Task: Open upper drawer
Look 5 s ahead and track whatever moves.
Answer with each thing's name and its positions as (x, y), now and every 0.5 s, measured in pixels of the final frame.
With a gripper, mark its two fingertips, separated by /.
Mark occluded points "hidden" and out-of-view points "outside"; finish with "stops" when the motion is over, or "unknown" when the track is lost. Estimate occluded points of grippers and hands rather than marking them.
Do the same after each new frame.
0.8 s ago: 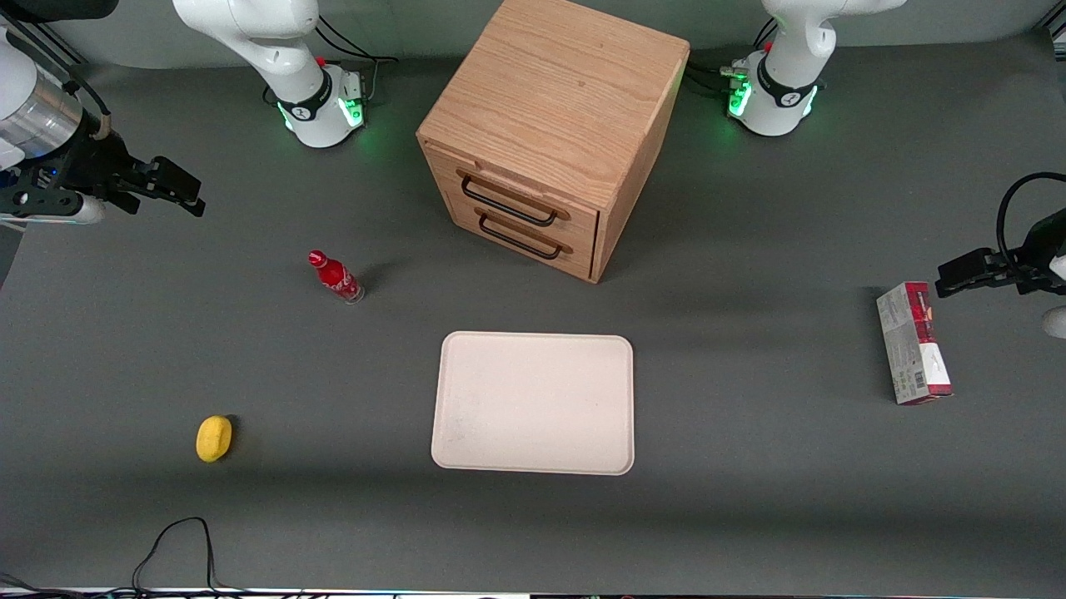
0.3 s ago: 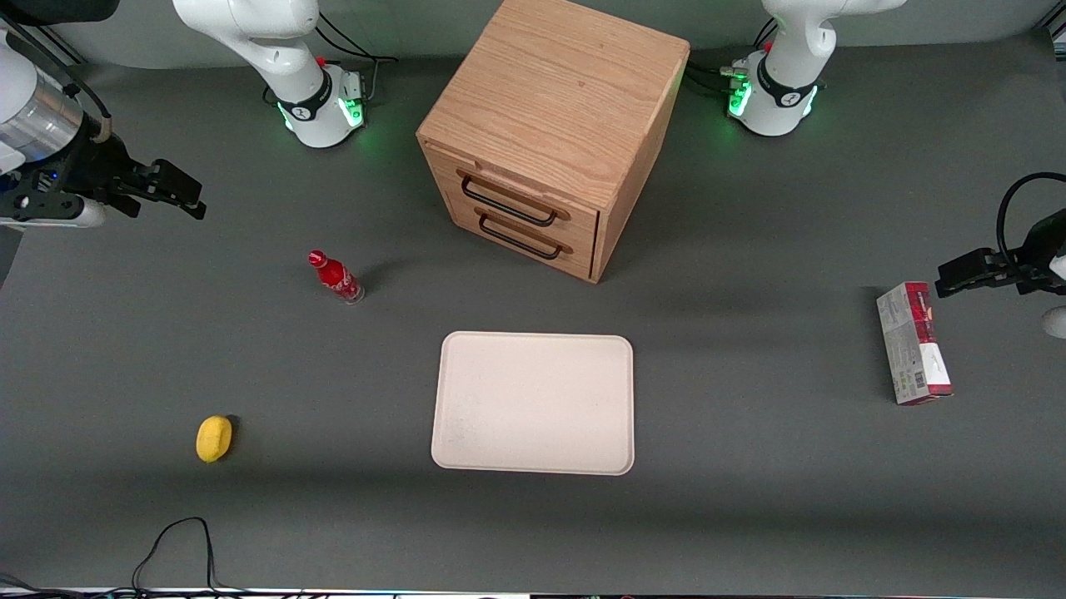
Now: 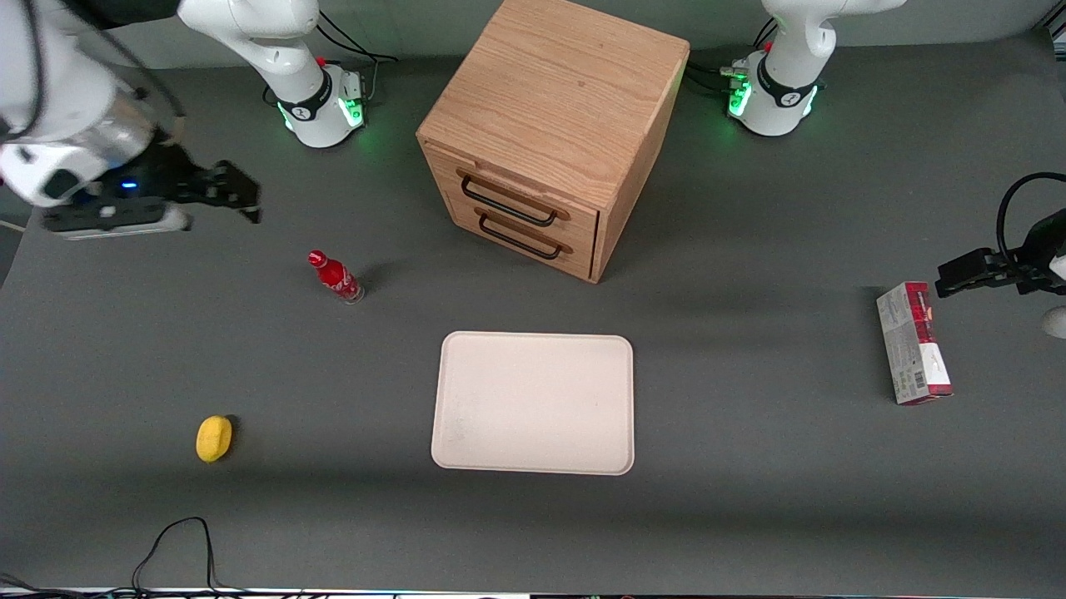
wooden upper drawer with black handle: (540, 131) (540, 131) (540, 131) (536, 139) (535, 143) (534, 144) (531, 150) (516, 179) (496, 218) (482, 248) (480, 252)
gripper: (193, 225)/(257, 218) (336, 209)/(395, 174) (441, 198)/(476, 148) (465, 222)/(490, 171) (467, 236)/(489, 185) (471, 258)/(493, 208) (477, 273)/(497, 225) (461, 303)/(481, 254) (421, 350)/(443, 299) (390, 382)/(417, 331) (327, 412)/(367, 358)

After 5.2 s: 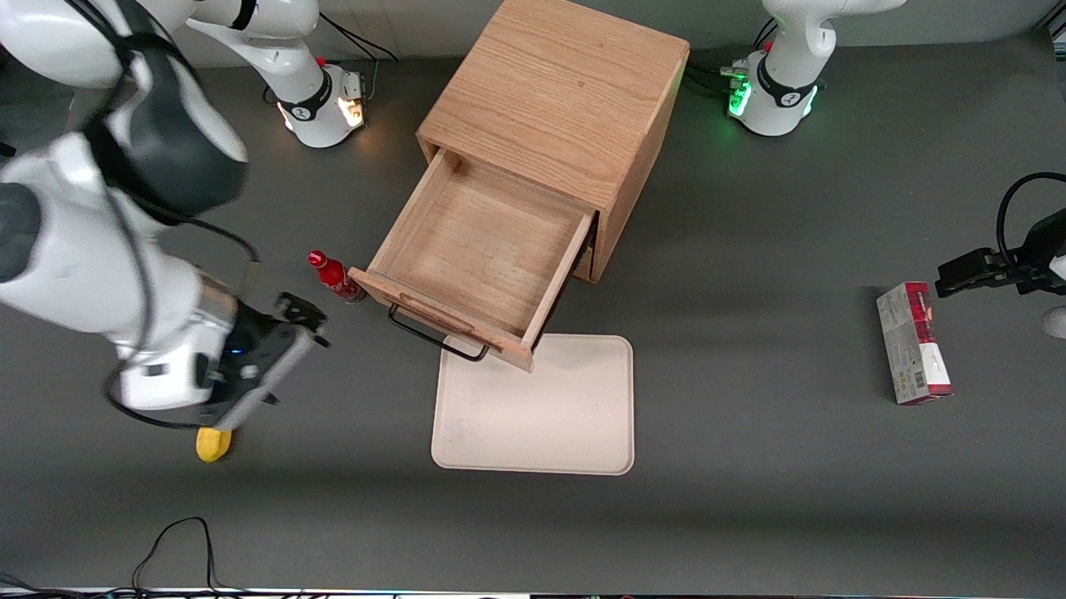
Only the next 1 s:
gripper: (282, 402)/(329, 349) (142, 315)/(204, 290) (112, 202)/(174, 198)

